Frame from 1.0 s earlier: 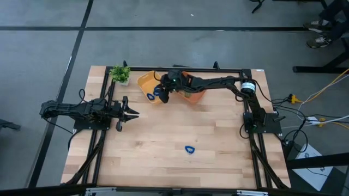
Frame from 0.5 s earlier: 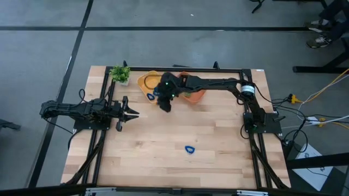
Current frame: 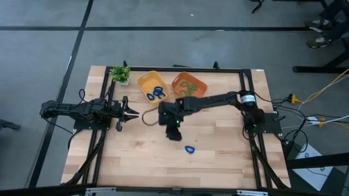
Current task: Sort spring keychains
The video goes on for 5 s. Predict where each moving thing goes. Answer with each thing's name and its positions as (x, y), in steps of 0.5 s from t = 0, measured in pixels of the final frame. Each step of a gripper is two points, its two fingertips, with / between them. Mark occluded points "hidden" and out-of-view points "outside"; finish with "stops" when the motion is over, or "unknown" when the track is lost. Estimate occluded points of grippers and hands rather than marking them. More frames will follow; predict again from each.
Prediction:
robot's right gripper: (167, 135)/(166, 132) (180, 149)/(179, 145) (192, 150)/(191, 146) (191, 149)/(190, 145) (187, 143)/(187, 142) (182, 139)/(182, 139) (175, 135)/(175, 134) (169, 126)/(169, 125) (163, 118)/(163, 118) (163, 109)/(163, 109) (163, 96)/(163, 95)

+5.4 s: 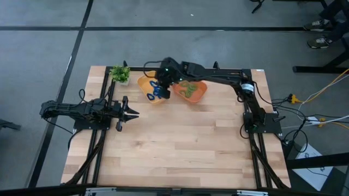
robot's right gripper: (156, 83)/(157, 82) (156, 82)/(156, 82) (157, 81)/(157, 79) (158, 82)/(159, 78) (159, 91)/(161, 87) (167, 109)/(167, 104) (182, 137)/(181, 132) (203, 136)/(203, 132) (212, 132)/(211, 127) (218, 128)/(216, 124) (221, 128)/(218, 123)

